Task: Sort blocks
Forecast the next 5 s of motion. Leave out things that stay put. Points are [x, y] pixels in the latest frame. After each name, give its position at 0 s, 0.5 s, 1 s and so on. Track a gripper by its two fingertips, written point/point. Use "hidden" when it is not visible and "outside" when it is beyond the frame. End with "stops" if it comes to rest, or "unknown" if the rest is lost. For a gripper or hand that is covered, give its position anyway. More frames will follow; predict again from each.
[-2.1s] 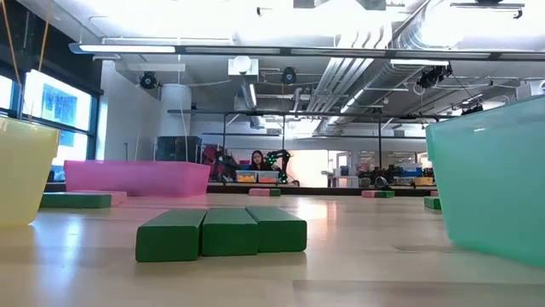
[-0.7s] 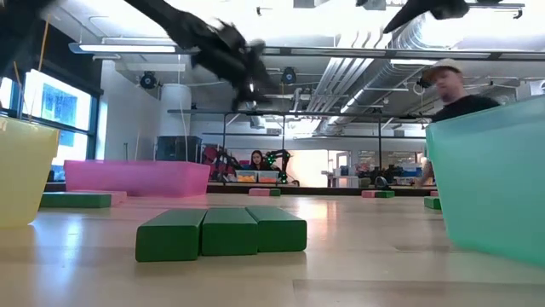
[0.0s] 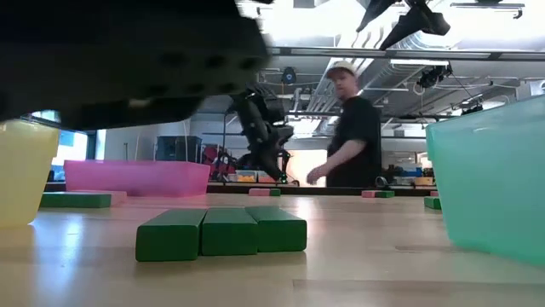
green block: [273, 193] [273, 193] [267, 193] [257, 194] [254, 195] [256, 195] [260, 195] [264, 195] [273, 196] stops
robot's left gripper: [278, 180]/[278, 180] [275, 187]/[275, 187] [267, 190]/[267, 190] [243, 189]/[243, 189] [257, 175]/[257, 175] [256, 183]/[256, 183] [250, 189]/[250, 189] [255, 195]/[255, 195] [281, 178]/[281, 178] [280, 175]/[280, 175] [281, 187]/[281, 187]
robot's right gripper: [365, 35]/[380, 50] [365, 36]/[380, 50] [365, 34]/[380, 49] [366, 34]/[380, 49] [368, 33]/[380, 48] [368, 33]/[380, 48] [367, 34]/[380, 49] [366, 33]/[379, 48] [367, 33]/[378, 48] [357, 24]/[369, 41] [355, 24]/[369, 41]

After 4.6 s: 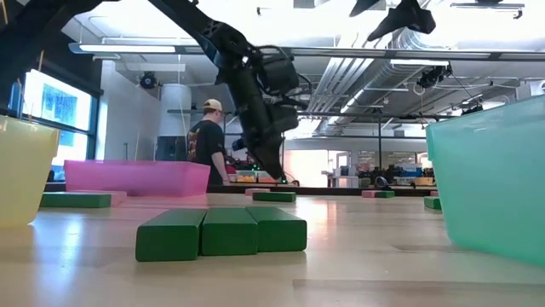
green block: [274, 197] [276, 196] [277, 196] [277, 197] [286, 201] [283, 202] [288, 194] [315, 154] [343, 115] hidden hidden
robot's left gripper: [277, 179]/[277, 179] [278, 192]/[278, 192] [284, 190]/[284, 190] [276, 193]/[276, 193] [288, 203]/[288, 203] [274, 130]/[274, 130] [233, 75]/[233, 75] [230, 61]/[230, 61] outside outside [275, 11]/outside
robot's right gripper: [355, 23]/[368, 40] [355, 24]/[369, 41] [356, 24]/[370, 42] [358, 26]/[372, 43] [359, 25]/[372, 42] [346, 50]/[358, 69] [303, 183]/[313, 187] [291, 209]/[298, 208] [310, 179]/[311, 180] [423, 51]/[423, 51] outside

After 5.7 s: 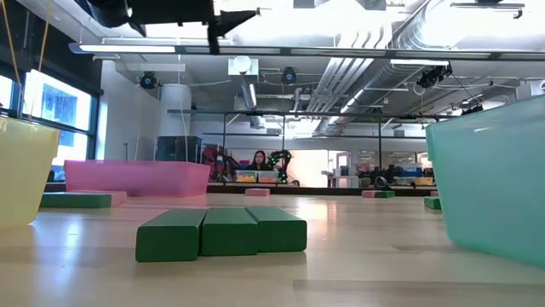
green block: [384, 194] [384, 194] [384, 194] [384, 194] [384, 194] [381, 194] [370, 195] [345, 198] [301, 200] [278, 200] [278, 200]
pink block: [371, 194] [371, 194] [371, 194] [371, 194] [371, 194] [365, 194] [360, 194] stops
green plastic bin: [498, 182] [498, 182] [498, 182] [498, 182] [498, 182] [492, 182] [487, 182] stops
robot's left gripper: [259, 12]/outside [246, 38]/[247, 20] [246, 40]/[247, 21] [244, 43]/[247, 25] [244, 43]/[247, 26] [244, 47]/[246, 30] [244, 49]/[246, 32] [246, 52]/[248, 35] [265, 73]/[268, 53] [255, 94]/[261, 77] [287, 142]/[302, 134]
robot's right gripper: outside [389, 141]/[401, 143] [395, 180]/[395, 180] [389, 193]/[389, 193] [391, 187]/[391, 187] [388, 190]/[388, 190] [377, 197]/[377, 197] [357, 201]/[357, 201] [299, 202]/[299, 202] [328, 127]/[328, 127] [392, 88]/[392, 88]

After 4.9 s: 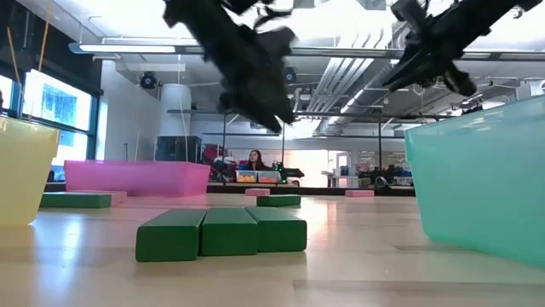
green block: [278, 200] [278, 200] [281, 200] [321, 164] [449, 46] [498, 156] [538, 245] stops
robot's left gripper: [282, 131]/[294, 124] [280, 183]/[299, 179] [270, 208]/[289, 206] [311, 185]/[315, 183] [461, 12]/[464, 5] outside [510, 26]/outside [223, 83]/[219, 56] [106, 174]/[100, 172] [99, 182]/[99, 182] [86, 197]/[86, 197]
robot's right gripper: [387, 91]/[387, 91] [397, 92]/[397, 92] [396, 93]/[396, 93] [386, 34]/[386, 34] outside outside outside outside outside outside outside

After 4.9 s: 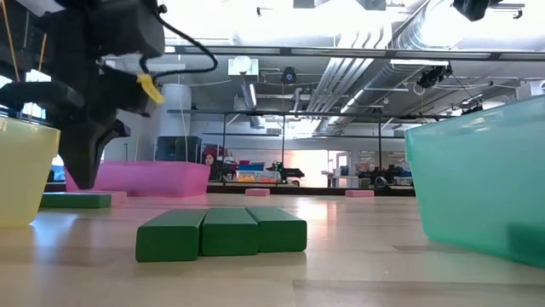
green block: [74, 200] [76, 203] [74, 206] [82, 201] [103, 189] hidden hidden hidden [521, 242] stops
robot's left gripper: [87, 189]/[87, 189] [100, 190]/[100, 190] [108, 153]/[102, 146] [103, 188]/[81, 183] [92, 221]/[81, 223] [247, 67]/[247, 64] outside outside [381, 3]/outside [267, 43]/[263, 5] [256, 44]/[253, 10]
robot's right gripper: outside outside outside outside outside outside outside outside outside [440, 103]/[459, 114] [466, 173]/[489, 170]

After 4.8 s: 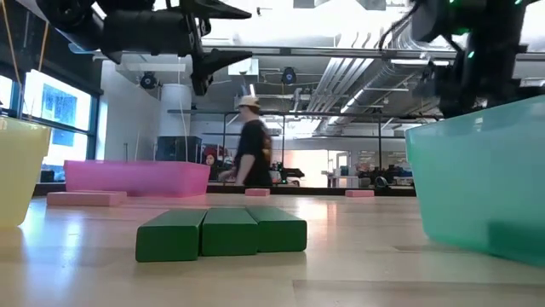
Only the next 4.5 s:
robot's left gripper: [254, 52]/[253, 18] [255, 46]/[252, 13] [255, 46]/[252, 13] [255, 47]/[252, 14] [254, 38]/[250, 4] outside [238, 13]/outside [239, 11]/outside [255, 51]/[244, 25] [211, 28]/outside
robot's right gripper: [459, 154]/[483, 155] [461, 187]/[482, 183] [453, 190]/[474, 189] [453, 187]/[476, 187] [458, 212]/[476, 210] [457, 148]/[458, 148] outside outside outside outside/[338, 4]

